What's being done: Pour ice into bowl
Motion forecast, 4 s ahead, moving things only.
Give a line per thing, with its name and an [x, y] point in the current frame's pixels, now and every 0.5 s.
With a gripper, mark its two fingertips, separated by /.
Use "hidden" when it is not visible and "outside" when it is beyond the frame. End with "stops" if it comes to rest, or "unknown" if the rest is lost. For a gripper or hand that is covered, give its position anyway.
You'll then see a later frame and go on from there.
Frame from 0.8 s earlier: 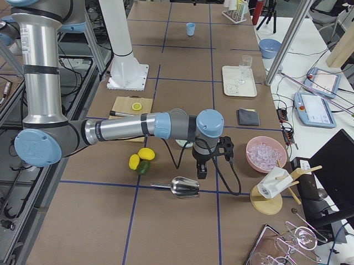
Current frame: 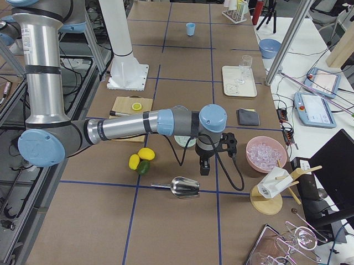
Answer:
robot's left gripper: outside/[193, 2] outside/[193, 2] outside/[191, 1] outside outside outside outside outside outside
robot's right gripper: [201, 152]/[203, 171] [206, 147]/[209, 166] [204, 146]/[206, 165] [198, 153]/[201, 171] [197, 153]/[200, 171] [201, 148]/[204, 166] [203, 145]/[206, 163] [203, 143]/[207, 161] [205, 143]/[210, 161]

